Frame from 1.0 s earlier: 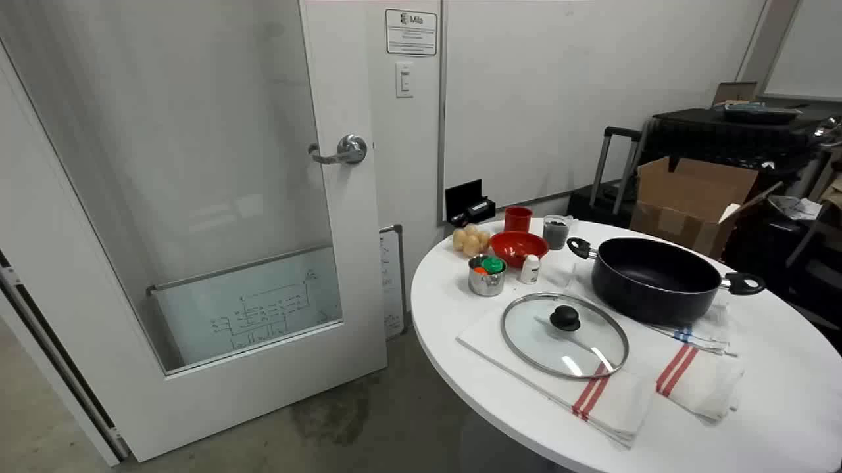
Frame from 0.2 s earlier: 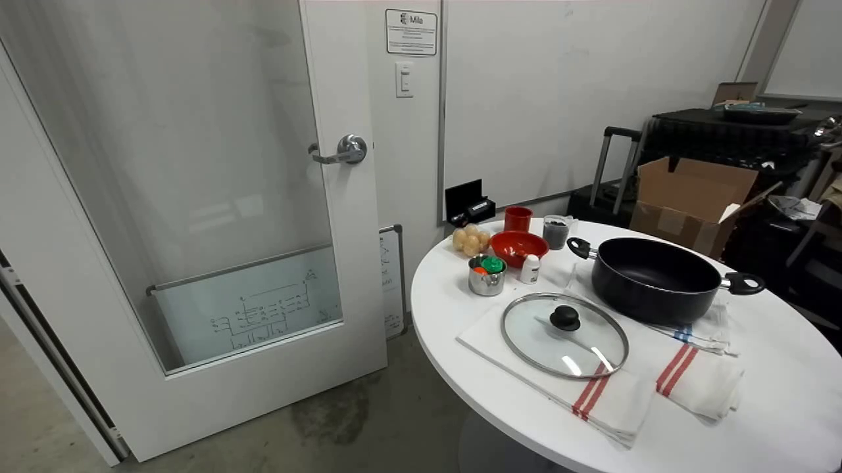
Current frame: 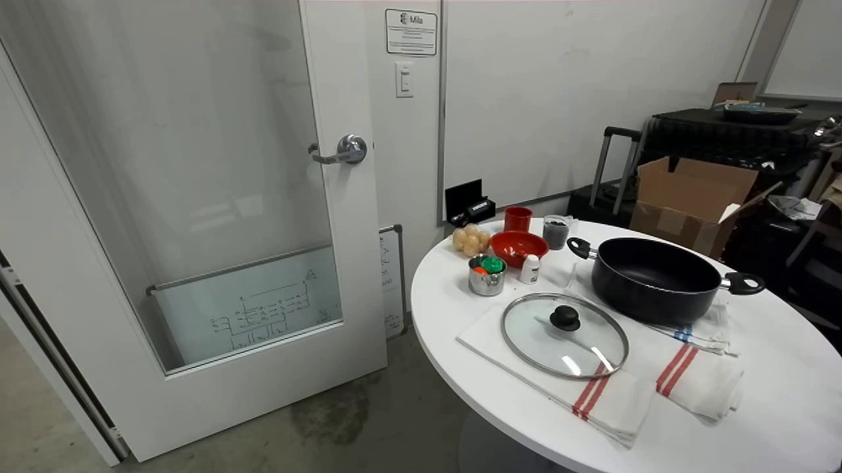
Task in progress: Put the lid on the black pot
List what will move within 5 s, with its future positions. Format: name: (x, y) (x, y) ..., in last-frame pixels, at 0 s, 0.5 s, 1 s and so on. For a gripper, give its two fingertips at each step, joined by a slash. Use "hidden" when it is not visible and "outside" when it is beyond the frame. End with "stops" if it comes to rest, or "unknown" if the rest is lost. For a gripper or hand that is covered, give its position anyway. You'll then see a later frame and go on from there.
gripper: outside (800, 216)/(811, 244) (701, 242)/(715, 268) (635, 268)/(650, 298) (583, 285)/(594, 316) (559, 289)/(568, 318) (559, 292)/(564, 319) (559, 295)/(564, 321) (562, 302)/(567, 327) (563, 312)/(565, 327) (562, 310)/(564, 324)

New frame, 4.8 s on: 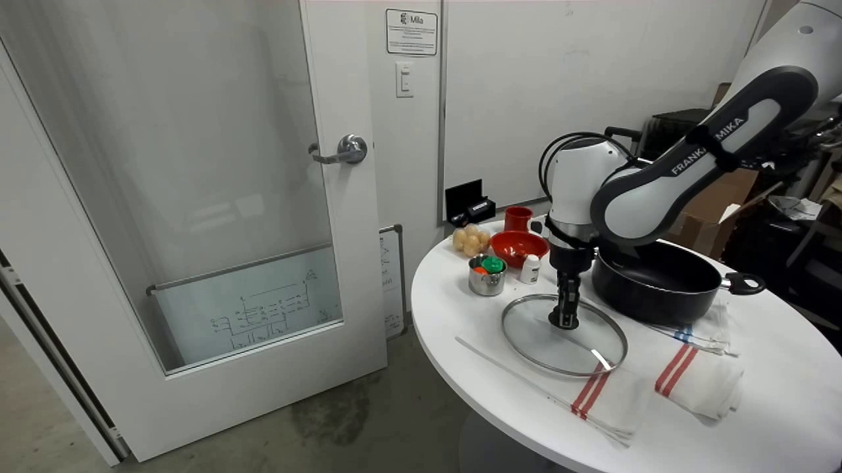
glass lid with black knob: (563, 334) (561, 319) (564, 292) (587, 270) (609, 251) (630, 250) (650, 248) (655, 254) (659, 259) stops
gripper: (562, 311)/(564, 325) (560, 297)/(562, 311) (563, 270)/(566, 283) (579, 244)/(581, 258) (613, 230)/(611, 242) (641, 226)/(636, 236) (655, 232)/(647, 239) (661, 238)/(652, 244) (665, 242)/(655, 248) stops

